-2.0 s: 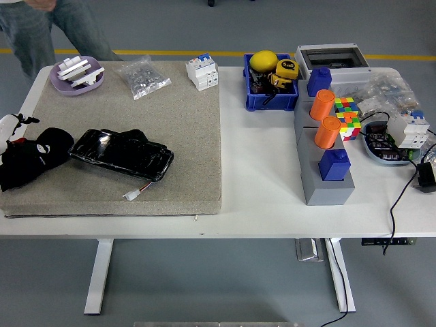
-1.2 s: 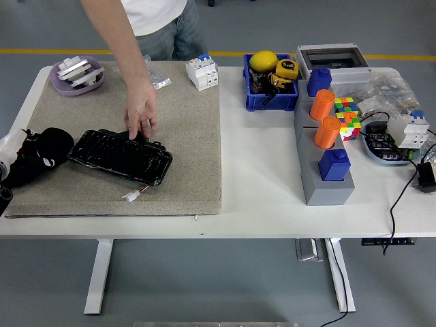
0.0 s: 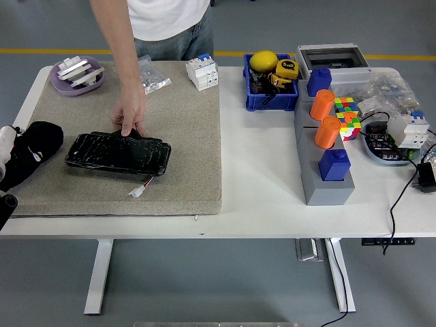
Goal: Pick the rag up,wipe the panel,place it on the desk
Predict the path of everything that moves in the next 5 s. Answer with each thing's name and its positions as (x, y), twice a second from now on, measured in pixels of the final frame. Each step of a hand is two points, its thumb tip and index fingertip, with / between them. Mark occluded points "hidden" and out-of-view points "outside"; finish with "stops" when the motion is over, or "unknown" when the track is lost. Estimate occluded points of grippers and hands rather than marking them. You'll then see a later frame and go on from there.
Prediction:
black rag: (31, 153) (34, 141) (59, 140) (95, 145) (142, 157) (162, 163) (131, 153) (96, 147) (73, 146) (90, 147) (128, 157)
left white and black robot hand: (42, 156)/(29, 134) (46, 144)/(28, 119) (70, 142)/(54, 117) (105, 151)/(93, 123) (151, 166)/(146, 134) (170, 171)/(166, 140) (139, 160)/(131, 130) (104, 153)/(91, 126) (81, 152)/(67, 125) (99, 153)/(86, 126) (137, 164)/(128, 134)

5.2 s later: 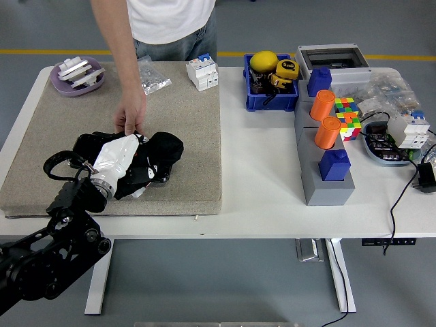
black rag: (149, 163) (149, 163) (126, 157) (93, 151) (71, 149) (87, 149) (122, 155) (149, 162) (142, 159) (114, 153) (79, 149)
left white and black robot hand: (157, 171)/(151, 140) (157, 171)/(150, 140) (134, 164)/(125, 134) (101, 157)/(87, 130) (79, 155)/(64, 127) (94, 155)/(81, 127) (130, 163)/(120, 133) (156, 171)/(149, 139) (149, 168)/(141, 137) (121, 160)/(110, 130) (87, 156)/(72, 128)

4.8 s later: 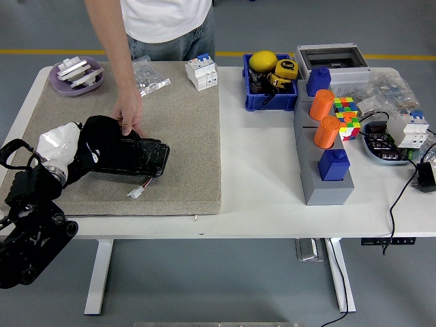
black rag: (92, 150) (59, 149) (46, 148) (41, 145) (40, 148) (42, 154) (40, 155) stops
left white and black robot hand: (99, 156)/(86, 127) (68, 156)/(52, 129) (56, 154)/(40, 127) (52, 151)/(37, 123) (50, 154)/(35, 127) (55, 160)/(41, 130) (48, 157)/(35, 124) (46, 119)/(20, 83) (51, 78)/(35, 61) (56, 68)/(46, 58) (64, 68)/(54, 58)
human hand on the right: (125, 135)/(142, 138) (125, 135)/(142, 138) (128, 130)/(142, 134) (130, 119)/(138, 125) (83, 18)/(75, 23) outside outside outside outside outside outside

